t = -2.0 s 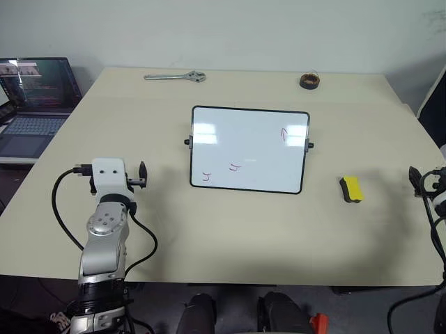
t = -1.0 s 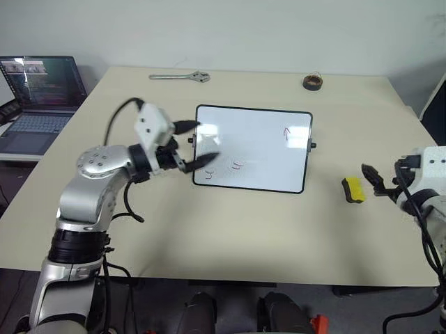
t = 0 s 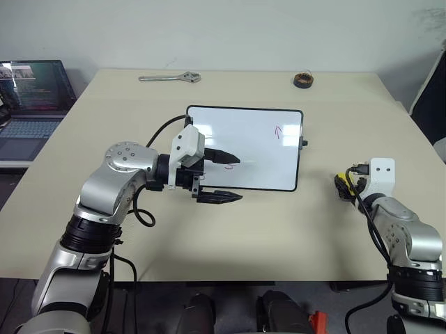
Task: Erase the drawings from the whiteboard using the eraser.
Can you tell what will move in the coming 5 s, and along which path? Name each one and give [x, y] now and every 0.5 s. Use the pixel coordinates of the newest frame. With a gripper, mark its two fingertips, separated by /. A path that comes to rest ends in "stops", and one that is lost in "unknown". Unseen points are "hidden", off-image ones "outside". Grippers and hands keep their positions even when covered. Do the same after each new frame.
yellow and black eraser: [350, 189] [349, 186] [327, 159] [300, 127] [283, 126] [278, 134] [281, 145] [277, 142] [282, 188] [238, 157] [231, 174]
left gripper: [241, 161]/[243, 197] [240, 164]/[243, 200] [227, 156]/[235, 188] [212, 144]/[225, 172] [214, 145]/[227, 172] [216, 147]/[229, 175] [216, 154]/[229, 182] [200, 159]/[214, 186] [176, 182]/[192, 205] [174, 184]/[190, 207] [175, 186]/[192, 209]
right gripper: [335, 176]/[362, 177] [338, 176]/[356, 176] [315, 152]/[333, 150] [286, 124]/[305, 118] [274, 128]/[290, 120] [269, 136]/[284, 127] [272, 146]/[287, 138] [259, 139]/[276, 132] [263, 188]/[277, 179] [226, 161]/[235, 148] [224, 180]/[228, 166]

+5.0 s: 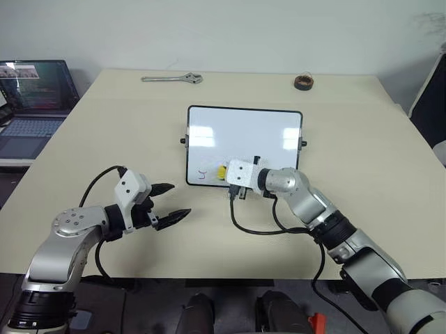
yellow and black eraser: [231, 174] [237, 163] [242, 152] [246, 156] [250, 158] [242, 168] [225, 164] [206, 161] [203, 173] [207, 159] [203, 170]
left gripper: [175, 186]/[192, 209] [176, 186]/[193, 209] [178, 186]/[194, 209] [175, 182]/[192, 206] [169, 180]/[188, 202] [153, 176]/[175, 195] [142, 177]/[166, 195] [141, 180]/[165, 197] [148, 187]/[169, 207] [146, 192]/[166, 212] [149, 191]/[168, 212]
right gripper: [224, 180]/[228, 166] [229, 168]/[231, 154] [233, 157]/[233, 143] [236, 160]/[240, 148] [238, 160]/[247, 149] [226, 169]/[239, 159] [213, 167]/[222, 156] [198, 166]/[202, 153] [196, 179]/[197, 165] [199, 167]/[200, 153] [196, 179]/[197, 166]

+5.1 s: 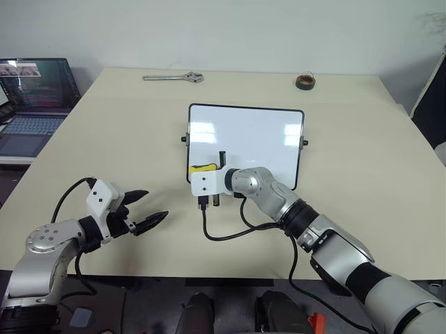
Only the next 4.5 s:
yellow and black eraser: [203, 172] [210, 170] [215, 166] [215, 155] [212, 155] [220, 146] [236, 142] [277, 155] [319, 169] [343, 177]
left gripper: [149, 191]/[169, 212] [151, 190]/[170, 210] [152, 189]/[172, 210] [152, 189]/[171, 210] [154, 186]/[174, 206] [164, 180]/[183, 202] [177, 175]/[194, 199] [200, 174]/[215, 201] [223, 172]/[236, 202] [210, 162]/[228, 187]
right gripper: [195, 182]/[196, 168] [201, 178]/[203, 164] [206, 176]/[210, 158] [205, 177]/[215, 146] [197, 170]/[223, 142] [207, 152]/[227, 135] [223, 139]/[239, 132] [265, 148]/[283, 144] [306, 156]/[326, 155] [326, 154]/[360, 152]

